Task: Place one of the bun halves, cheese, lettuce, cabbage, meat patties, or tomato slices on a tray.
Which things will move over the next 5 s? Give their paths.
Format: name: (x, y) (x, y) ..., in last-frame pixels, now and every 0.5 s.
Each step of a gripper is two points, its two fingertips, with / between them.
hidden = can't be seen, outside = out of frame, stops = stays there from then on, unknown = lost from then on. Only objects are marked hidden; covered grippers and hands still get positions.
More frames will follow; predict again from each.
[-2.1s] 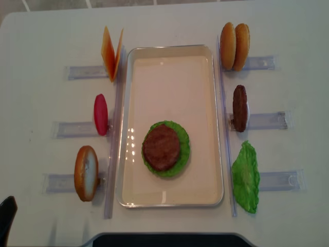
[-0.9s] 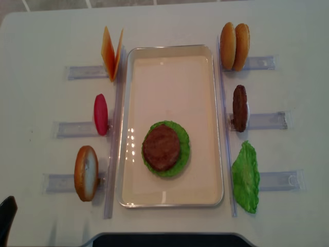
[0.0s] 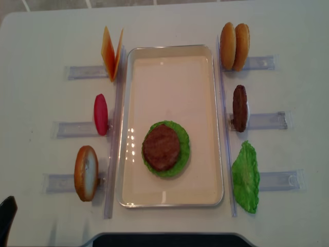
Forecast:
black gripper: (0, 198)/(12, 197) (0, 195)/(15, 194) (0, 154)/(19, 152) (0, 112)/(22, 110) (0, 71)/(26, 67) (6, 35)/(44, 32) (19, 29)/(54, 26) (33, 22)/(64, 20) (48, 21)/(78, 19) (82, 22)/(113, 22) (94, 27)/(124, 26)

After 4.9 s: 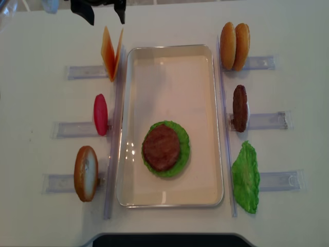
black gripper: (93, 25)/(123, 24) (99, 35)/(128, 34) (105, 43)/(133, 42) (108, 46)/(136, 45) (109, 47)/(136, 46) (110, 51)/(136, 50) (111, 51)/(134, 52) (112, 51)/(132, 52) (113, 52)/(128, 52) (114, 52)/(124, 52) (115, 52)/(120, 52)

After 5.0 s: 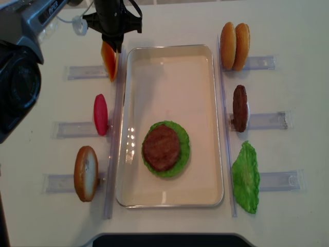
orange cheese slice: (116, 55) (115, 51) (113, 23) (111, 11) (109, 5) (103, 18) (86, 50) (67, 80) (81, 90) (99, 98) (135, 93)
black gripper: (115, 52)/(120, 52) (112, 43)/(117, 44) (109, 13)/(115, 14) (106, 4)/(111, 4) (102, 0)/(108, 0) (97, 5)/(103, 6) (80, 41)/(86, 42) (60, 73)/(66, 73) (75, 84)/(80, 83) (93, 92)/(98, 91) (129, 87)/(133, 85)

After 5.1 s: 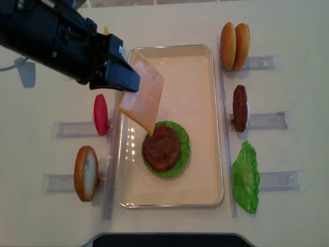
orange cheese slice: (141, 92) (145, 105) (154, 119) (158, 122) (159, 132) (159, 130) (159, 130) (160, 129) (163, 126) (164, 129) (166, 132)
black gripper: (135, 86)/(139, 84) (138, 99)/(142, 97) (147, 113)/(151, 111) (151, 116)/(156, 114) (153, 126)/(157, 125) (152, 125)/(156, 123) (152, 124)/(157, 122) (154, 124)/(158, 122) (156, 121)/(160, 119) (158, 124)/(162, 123) (160, 127)/(164, 126)

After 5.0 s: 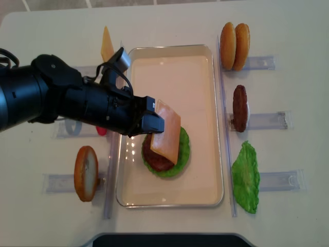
orange cheese slice: (166, 132) (165, 134) (164, 135) (162, 139) (160, 142) (157, 145) stops
black gripper: (160, 128)/(164, 126) (159, 129)/(164, 128) (159, 131)/(163, 129) (153, 135)/(163, 132) (146, 140)/(164, 135) (139, 145)/(164, 137) (133, 150)/(158, 144) (123, 124)/(150, 120) (112, 85)/(142, 82) (84, 60)/(116, 58) (37, 62)/(71, 59)

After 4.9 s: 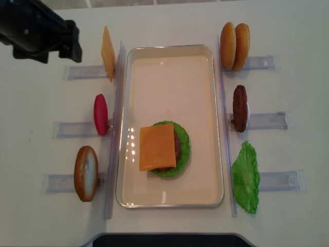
black gripper: (47, 60)/(81, 58) (1, 67)/(37, 63) (0, 64)/(37, 61) outside outside outside (0, 165)/(2, 163) (0, 193)/(10, 191) (0, 203)/(18, 201) (0, 200)/(20, 199) (0, 199)/(22, 198)

